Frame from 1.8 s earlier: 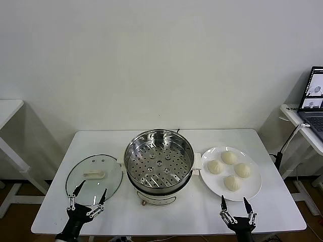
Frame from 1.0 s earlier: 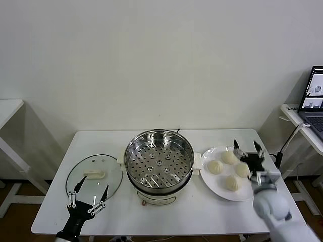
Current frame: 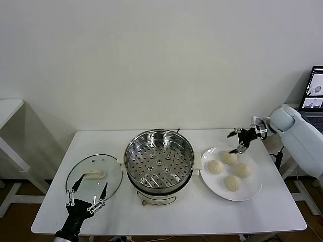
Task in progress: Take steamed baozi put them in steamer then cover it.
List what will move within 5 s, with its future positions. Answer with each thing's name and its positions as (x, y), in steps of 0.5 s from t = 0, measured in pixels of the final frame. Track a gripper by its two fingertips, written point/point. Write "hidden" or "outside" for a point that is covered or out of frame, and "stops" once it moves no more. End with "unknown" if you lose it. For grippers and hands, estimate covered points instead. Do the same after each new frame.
white baozi: (229, 157) (229, 157) (229, 157) (229, 157) (210, 136) (193, 127) (178, 136) (164, 146) (158, 149) stops
robot's left gripper: (83, 174)/(107, 182) (82, 175)/(106, 182) (81, 175)/(104, 182) (79, 174)/(103, 181) (80, 171)/(104, 178) (80, 172)/(104, 179) (79, 171)/(104, 178) (77, 171)/(102, 178) (76, 170)/(101, 177) (80, 169)/(105, 176) (79, 170)/(104, 176)
robot's right gripper: (233, 142)/(236, 157) (234, 146)/(239, 162) (229, 149)/(234, 164) (230, 150)/(234, 162) (209, 126)/(218, 138) (169, 126)/(184, 133) (156, 141)/(172, 143) (153, 148)/(169, 149) (154, 142)/(173, 147) (200, 124)/(212, 140) (220, 146)/(227, 162)

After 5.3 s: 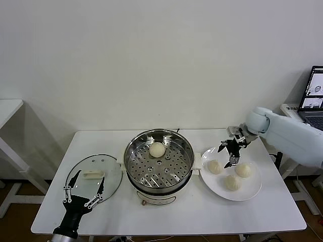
white baozi: (216, 167) (215, 162) (215, 157) (215, 152) (188, 139) (163, 146) (146, 159) (141, 164) stops
robot's right gripper: (220, 154)/(226, 170) (216, 158)/(221, 174) (216, 160)/(220, 172) (212, 140)/(218, 151) (180, 129)/(188, 141) (153, 146)/(161, 159) (142, 154)/(149, 167) (138, 156)/(146, 173) (151, 144)/(161, 161) (213, 138)/(223, 155) (232, 165)/(242, 182)

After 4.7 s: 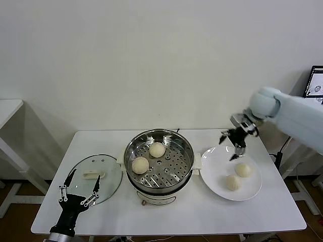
white baozi: (233, 183) (233, 183) (233, 183) (232, 175) (198, 153) (175, 146) (170, 160) (165, 174) (164, 177) stops
robot's right gripper: (226, 149)/(235, 166) (232, 171)/(242, 187) (230, 175)/(238, 191) (228, 166)/(235, 178) (192, 132)/(204, 142) (162, 153)/(179, 156) (160, 171)/(178, 170) (156, 179)/(175, 175) (154, 171)/(176, 169) (197, 129)/(213, 143) (239, 140)/(247, 156)

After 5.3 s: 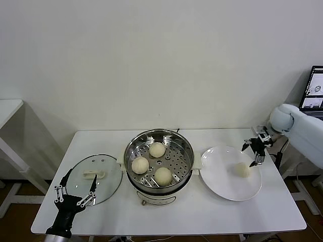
white baozi: (243, 170) (243, 170) (230, 158) (216, 146) (202, 136) (184, 145) (177, 153) (177, 157) stops
robot's left gripper: (71, 169)/(96, 174) (70, 168)/(96, 174) (70, 169)/(95, 175) (69, 167)/(95, 173) (69, 167)/(95, 172) (66, 166)/(93, 172) (65, 166)/(91, 171) (64, 166)/(90, 171) (62, 165)/(89, 169) (58, 157)/(86, 162) (56, 151)/(82, 158)
robot's right gripper: (245, 151)/(252, 167) (244, 160)/(249, 176) (242, 163)/(247, 176) (236, 149)/(242, 161) (197, 129)/(205, 142) (179, 140)/(188, 153) (176, 149)/(185, 160) (174, 150)/(185, 164) (168, 145)/(179, 161) (158, 100)/(154, 121) (209, 90)/(190, 100)

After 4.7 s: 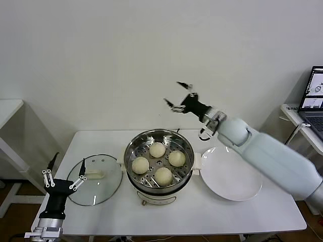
glass lid with white handle: (94, 180) (94, 180) (94, 180) (94, 180) (94, 180) (94, 179) (94, 179) (95, 179) (96, 165) (97, 147) (131, 149)
robot's left gripper: (57, 153)/(85, 159) (59, 155)/(80, 164) (74, 172)/(85, 182) (83, 171)/(91, 182) (86, 163)/(93, 174) (87, 159)/(94, 170) (88, 158)/(93, 167) (91, 162)/(92, 164) (78, 154)/(80, 155) (70, 126)/(72, 128) (128, 123)/(130, 125)
robot's right gripper: (180, 82)/(166, 99) (228, 109)/(208, 114) (238, 144)/(218, 145) (238, 156)/(218, 156) (238, 159)/(218, 160) (238, 161)/(219, 161) (238, 160)/(218, 160) (238, 160)/(218, 159) (238, 160)/(218, 160) (239, 161)/(219, 161) (241, 165)/(221, 164)

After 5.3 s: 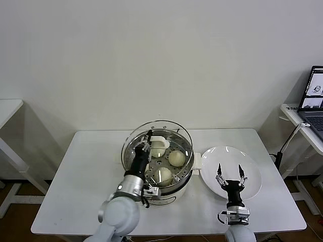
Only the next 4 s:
robot's left gripper: (149, 129)/(149, 131) (155, 133)/(156, 135) (157, 135)/(157, 137) (157, 137)/(157, 139) (156, 136)/(157, 141) (157, 134)/(159, 148) (144, 136)/(151, 153) (107, 132)/(128, 145) (84, 144)/(107, 151)

